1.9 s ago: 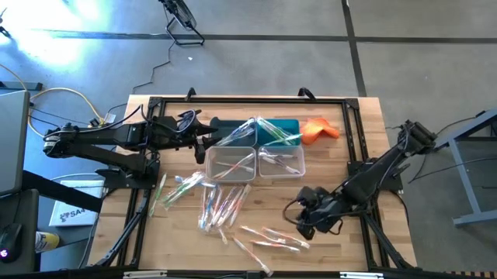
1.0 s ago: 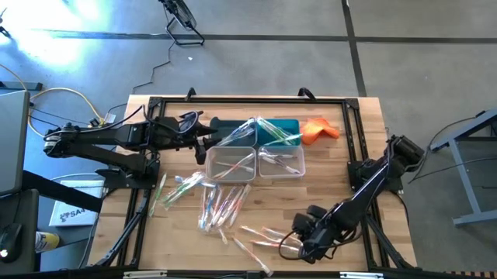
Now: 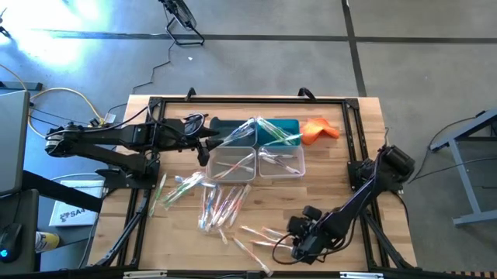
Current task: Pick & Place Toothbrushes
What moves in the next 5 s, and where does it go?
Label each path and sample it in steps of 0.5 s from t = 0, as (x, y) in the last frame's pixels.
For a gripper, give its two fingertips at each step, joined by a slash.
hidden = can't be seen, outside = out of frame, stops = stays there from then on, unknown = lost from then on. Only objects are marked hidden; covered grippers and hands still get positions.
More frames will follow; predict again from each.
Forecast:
wrapped orange toothbrush: (286, 237) (286, 237) (286, 237) (288, 236) (283, 216) (279, 195) (268, 173) (255, 153) (243, 141) (237, 136) (237, 137)
robot's left gripper: (220, 133)/(223, 141) (220, 133)/(223, 141) (220, 133)/(223, 141) (220, 133)/(223, 141) (220, 133)/(223, 141) (220, 133)/(223, 141) (220, 133)/(223, 141) (220, 133)/(224, 140) (224, 129)/(227, 137) (232, 131)/(235, 139) (236, 127)/(238, 136)
robot's right gripper: (293, 239)/(295, 231) (291, 245)/(294, 237) (292, 241)/(293, 237) (293, 237)/(293, 237) (295, 227)/(295, 227) (287, 201)/(287, 201) (277, 180)/(277, 180) (263, 157)/(263, 157) (251, 145)/(252, 145) (244, 140)/(244, 140) (244, 139)/(244, 139)

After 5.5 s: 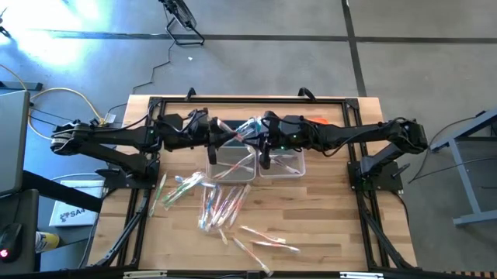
wrapped orange toothbrush: (237, 137) (237, 138) (236, 139) (234, 141) (231, 148) (229, 155) (228, 163) (233, 165) stops
robot's left gripper: (237, 129)/(238, 134) (237, 132)/(237, 133) (237, 135)/(237, 136) (237, 136)/(237, 137) (232, 142)/(232, 142) (234, 150)/(234, 151) (230, 156)/(231, 157) (230, 157)/(231, 158) (230, 157)/(231, 159) (233, 155)/(236, 160) (242, 153)/(246, 159)
robot's right gripper: (244, 139)/(244, 139) (244, 139)/(244, 139) (244, 140)/(244, 140) (252, 148)/(254, 140) (271, 132)/(273, 124) stops

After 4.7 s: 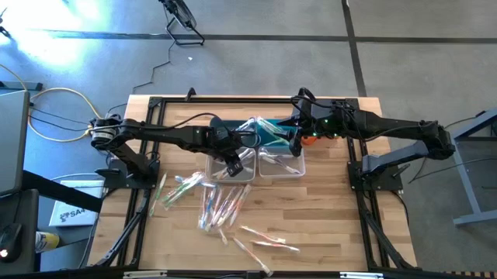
robot's left gripper: (237, 155)/(240, 161) (245, 150)/(248, 155) (236, 139)/(236, 140) (216, 139)/(216, 139) (199, 160)/(200, 161) (187, 169)/(187, 170) (187, 169)/(187, 170) (189, 169)/(191, 174) (183, 175)/(185, 181) (185, 186)/(188, 191) (186, 187)/(189, 192)

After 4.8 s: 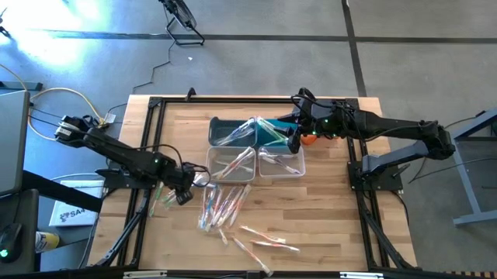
wrapped green toothbrush: (184, 191) (186, 191) (185, 191) (184, 191) (182, 180) (189, 157) (197, 141) (210, 134) (228, 127) (237, 126) (238, 128)
robot's left gripper: (186, 187)/(188, 191) (188, 188)/(190, 192) (188, 191)/(188, 192) (185, 192)/(185, 193) (184, 179)/(184, 180) (194, 152)/(194, 153) (199, 138)/(200, 139) (212, 132)/(213, 133) (231, 126)/(232, 127) (240, 125)/(240, 126) (240, 127)/(240, 128)
robot's right gripper: (275, 128)/(278, 120) (275, 128)/(278, 120) (275, 128)/(278, 120) (275, 128)/(278, 120) (274, 128)/(278, 120) (274, 127)/(277, 119) (272, 125)/(275, 117) (270, 122)/(274, 114) (266, 125)/(269, 116) (250, 125)/(252, 116) (239, 128)/(241, 119)

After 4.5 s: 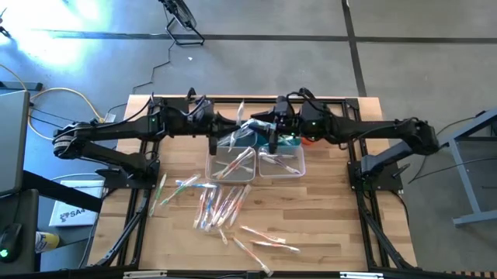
wrapped green toothbrush: (237, 126) (238, 128) (239, 130) (240, 132) (240, 132) (241, 129) (241, 129) (245, 127) (257, 120) (264, 118) (270, 119)
robot's left gripper: (240, 125)/(240, 126) (240, 127)/(240, 128) (243, 129)/(243, 130) (244, 130)/(244, 131) (244, 130)/(244, 131) (244, 126)/(244, 129) (243, 122)/(244, 132) (239, 116)/(242, 124) (224, 104)/(227, 112) (219, 102)/(223, 109) (217, 101)/(221, 109)
robot's right gripper: (250, 125)/(252, 116) (239, 128)/(241, 119) (237, 127)/(238, 120) (237, 126)/(238, 122) (238, 125)/(238, 124) (238, 123)/(238, 123) (238, 123)/(238, 123) (242, 119)/(242, 119) (254, 109)/(254, 108) (264, 109)/(264, 109) (266, 104)/(267, 104)

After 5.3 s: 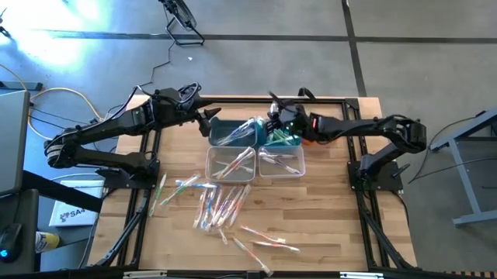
wrapped green toothbrush: (273, 124) (276, 128) (276, 131) (277, 130) (280, 130) (281, 133) (282, 133) (283, 132) (282, 132) (280, 135) (281, 137)
robot's right gripper: (268, 113)/(268, 113) (275, 116)/(275, 116) (276, 117)/(278, 117) (275, 121)/(279, 121) (281, 124)/(287, 123) (286, 117)/(287, 117) (303, 117)/(303, 117) (309, 113)/(309, 113) (303, 114)/(303, 113) (298, 120)/(298, 120) (298, 124)/(298, 124)

